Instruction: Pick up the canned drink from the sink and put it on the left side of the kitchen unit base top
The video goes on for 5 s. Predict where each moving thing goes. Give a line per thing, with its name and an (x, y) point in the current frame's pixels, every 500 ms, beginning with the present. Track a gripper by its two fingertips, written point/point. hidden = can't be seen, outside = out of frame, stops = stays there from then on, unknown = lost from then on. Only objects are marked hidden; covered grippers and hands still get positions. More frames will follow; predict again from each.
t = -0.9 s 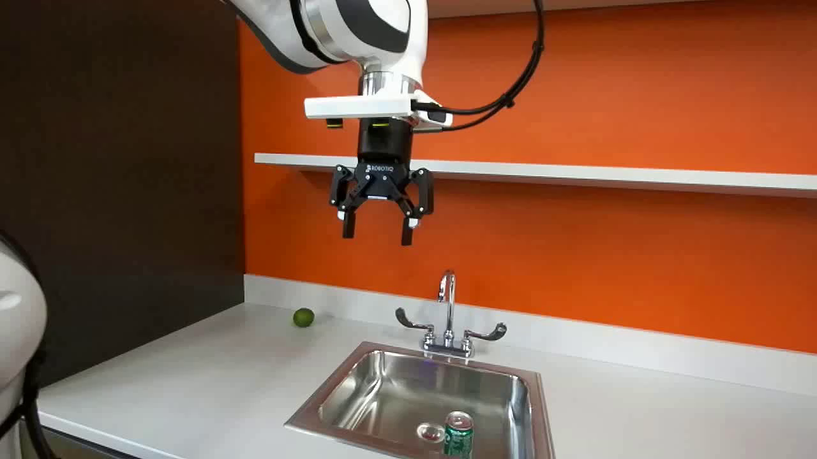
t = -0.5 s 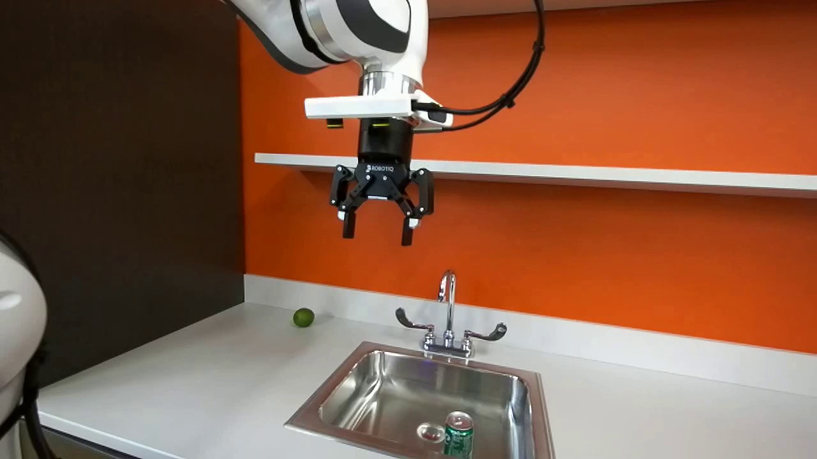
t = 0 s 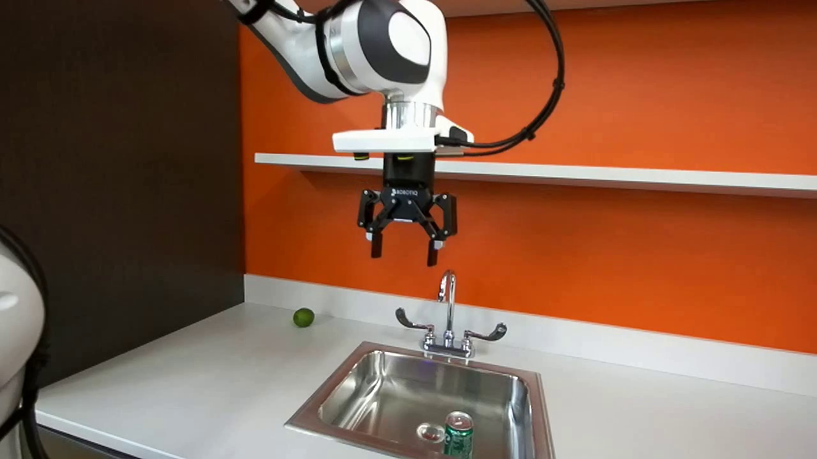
green soda can: (458, 442) (458, 442) (458, 442) (458, 442) (458, 442) (458, 442) (458, 442) (458, 442) (458, 442) (457, 442) (454, 425)
gripper: (432, 266)/(379, 259) (471, 324)/(421, 313) (489, 366)/(443, 353) (492, 393)/(447, 381) (487, 408)/(445, 397) (483, 426)/(441, 414) (482, 437)/(440, 425) (483, 441)/(441, 429) (480, 443)/(442, 432) (473, 443)/(446, 435) (473, 429)/(446, 421)

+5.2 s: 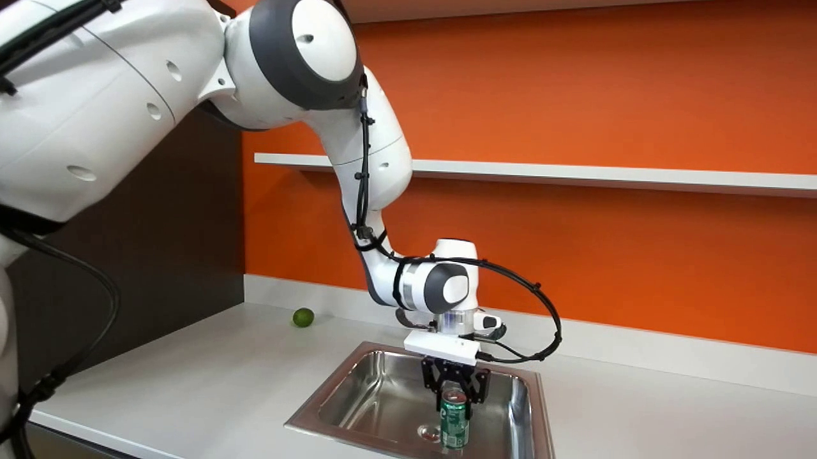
green soda can: (453, 417) (432, 407) (398, 385) (357, 375) (319, 371) (294, 373) (281, 380) (279, 387) stops
gripper: (469, 419)/(442, 412) (448, 405)/(420, 400) (416, 382)/(386, 380) (371, 363)/(341, 364) (333, 362)/(302, 364) (309, 364)/(278, 368) (299, 371)/(268, 374) (297, 378)/(265, 382) (300, 377)/(260, 382) (300, 367)/(253, 372) (295, 346)/(249, 351)

